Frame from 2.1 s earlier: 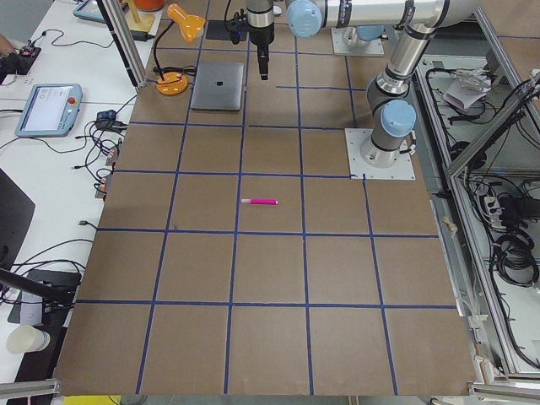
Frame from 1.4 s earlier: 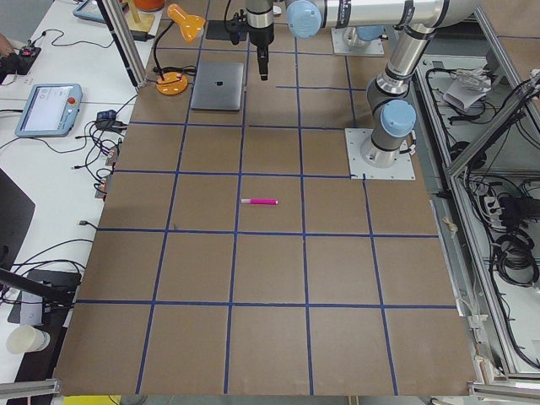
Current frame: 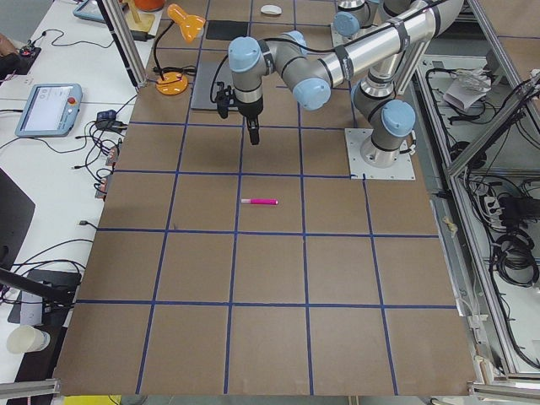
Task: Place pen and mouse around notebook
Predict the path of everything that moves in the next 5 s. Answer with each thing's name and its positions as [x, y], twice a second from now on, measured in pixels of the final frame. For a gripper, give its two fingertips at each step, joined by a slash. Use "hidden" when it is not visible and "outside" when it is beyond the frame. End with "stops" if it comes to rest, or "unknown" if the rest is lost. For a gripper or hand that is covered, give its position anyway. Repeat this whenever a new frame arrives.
pink pen: [259, 202] [259, 202] [259, 202] [259, 202] [259, 202] [259, 202] [259, 202] [259, 201] [255, 196] [251, 191] [243, 155]
white computer mouse: [271, 10] [271, 10] [270, 9] [269, 6] [267, 3] [253, 12] [239, 21] [226, 28] stops
left gripper: [255, 144]/[255, 139] [255, 171]/[255, 166] [254, 193]/[254, 187] [252, 200]/[252, 193] [251, 207]/[251, 200] [251, 206]/[251, 200] [251, 206]/[251, 201] [250, 204]/[250, 200] [248, 200]/[247, 195] [246, 195]/[244, 191] [240, 159]/[238, 156]
right gripper: outside outside [267, 13]/[267, 7] [266, 10]/[266, 4] [266, 8]/[266, 2] [250, 16]/[250, 10] [235, 24]/[235, 18] [223, 30]/[223, 23] [227, 18]/[227, 12] [232, 7]/[232, 2] outside

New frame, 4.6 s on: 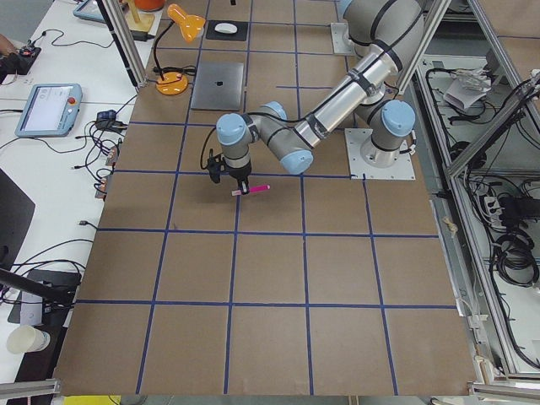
pink pen: [251, 190] [242, 149] [243, 122] [247, 98] [250, 89] [253, 84] [255, 84] [257, 84] [258, 85] stops
left gripper: [246, 194]/[244, 190] [239, 154]/[236, 150] [242, 127]/[239, 124] [247, 102]/[243, 100] [250, 93]/[247, 92] [253, 88]/[250, 87] [256, 87]/[252, 86] [258, 87]/[254, 86] stops

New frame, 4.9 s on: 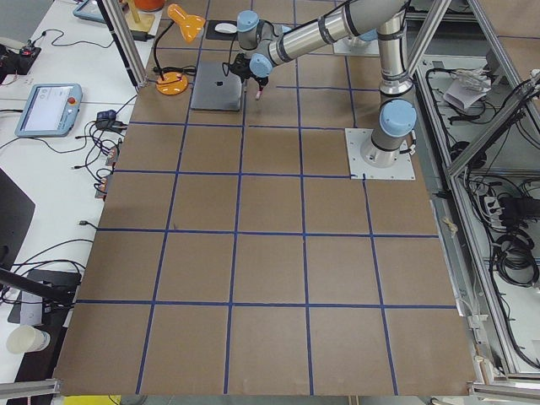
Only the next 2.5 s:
left gripper: [262, 89]/[257, 88] [252, 90]/[249, 87] [242, 91]/[240, 87] [244, 90]/[242, 86] [250, 89]/[249, 85] [255, 89]/[254, 84]

